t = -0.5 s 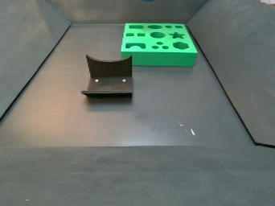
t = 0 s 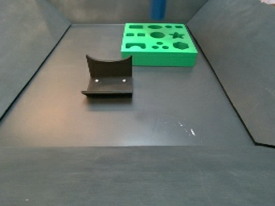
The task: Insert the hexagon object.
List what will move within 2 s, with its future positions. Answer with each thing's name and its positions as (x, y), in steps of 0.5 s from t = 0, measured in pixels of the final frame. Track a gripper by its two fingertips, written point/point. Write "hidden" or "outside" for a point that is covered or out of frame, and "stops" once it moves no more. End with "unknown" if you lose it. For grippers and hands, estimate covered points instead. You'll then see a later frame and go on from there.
blue hexagonal peg: (159, 3) (174, 11) (184, 18) (186, 21) (182, 22)
robot gripper: outside outside (176, 3)/(196, 6) (178, 6)/(198, 10) (174, 8)/(194, 12)

